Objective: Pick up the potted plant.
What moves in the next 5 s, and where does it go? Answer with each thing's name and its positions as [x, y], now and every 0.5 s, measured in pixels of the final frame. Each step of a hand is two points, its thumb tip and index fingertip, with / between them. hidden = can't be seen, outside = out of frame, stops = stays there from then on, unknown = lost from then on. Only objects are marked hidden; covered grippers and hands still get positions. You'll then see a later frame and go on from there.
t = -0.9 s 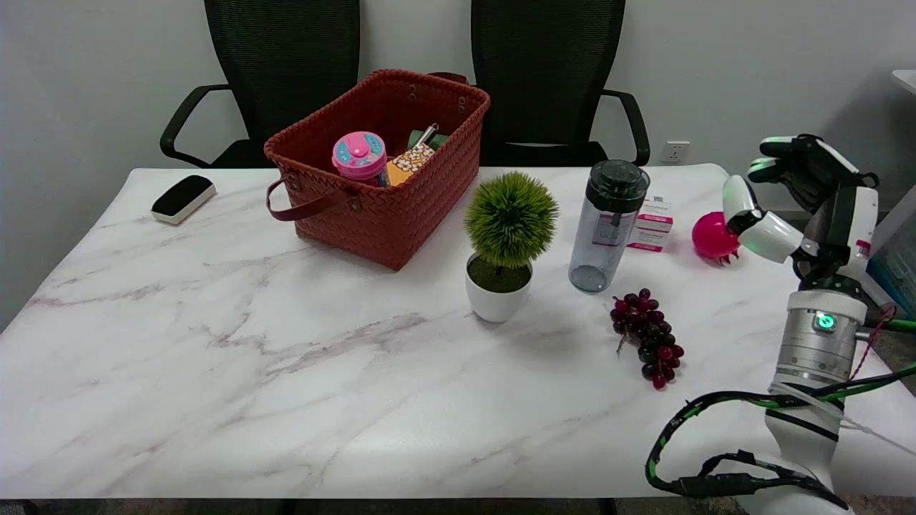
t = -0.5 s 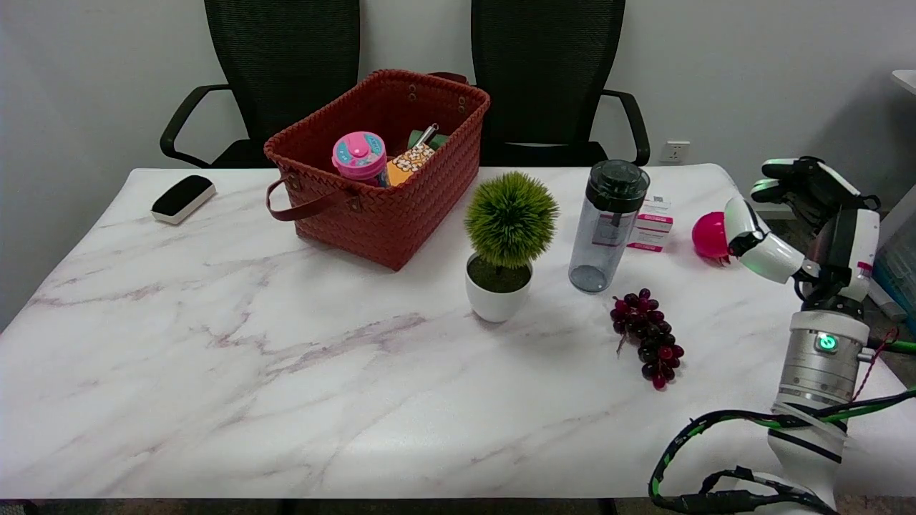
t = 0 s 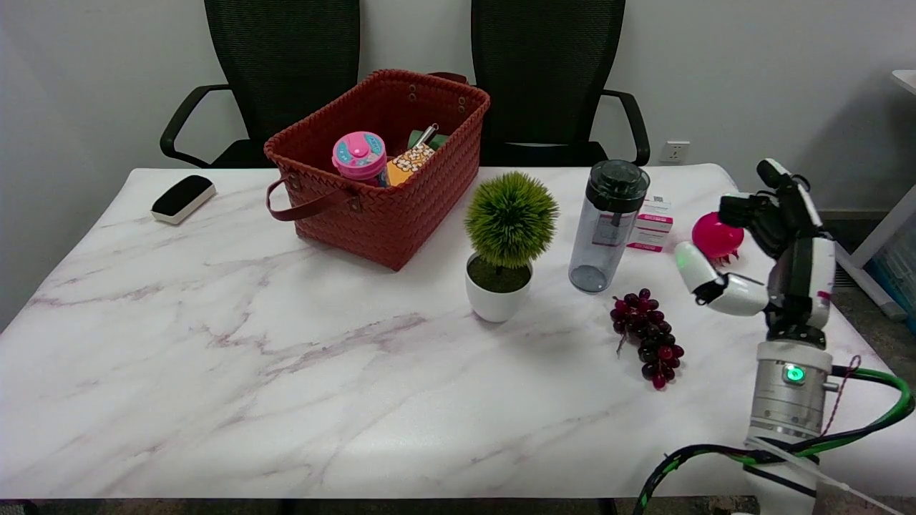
right robot hand: [681, 246]/[761, 163] [618, 295]/[706, 196] [572, 323]/[643, 220] [543, 325]/[595, 231] [532, 322]/[566, 241] [529, 319]/[561, 240] [517, 312]/[551, 236] [502, 305]/[540, 237] [487, 302]/[528, 245] [481, 304]/[523, 249] [475, 308]/[520, 251]

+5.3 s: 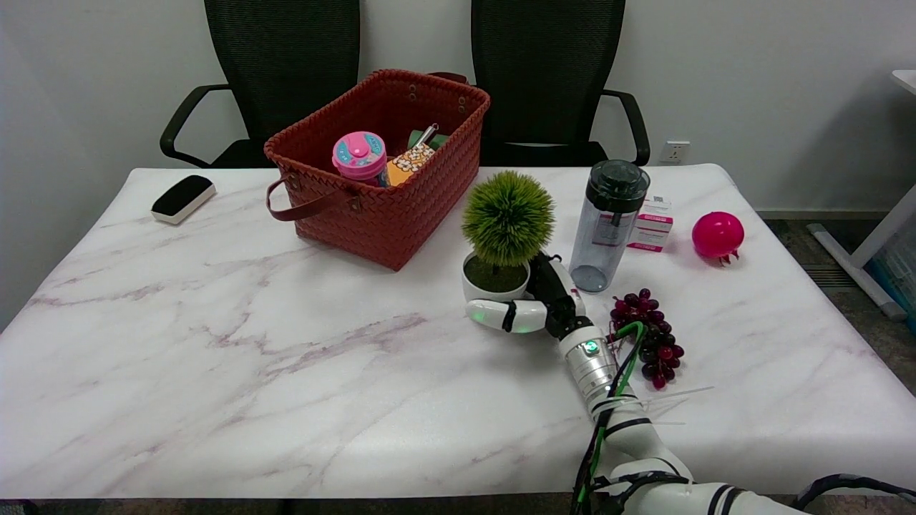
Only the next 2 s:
green plant in white pot: [502, 243] [505, 242] [508, 240] [504, 231] [502, 225]
right robot hand: [469, 308]/[518, 253] [471, 301]/[512, 256] [472, 295]/[507, 259] [469, 291]/[503, 250] [467, 289]/[501, 245]

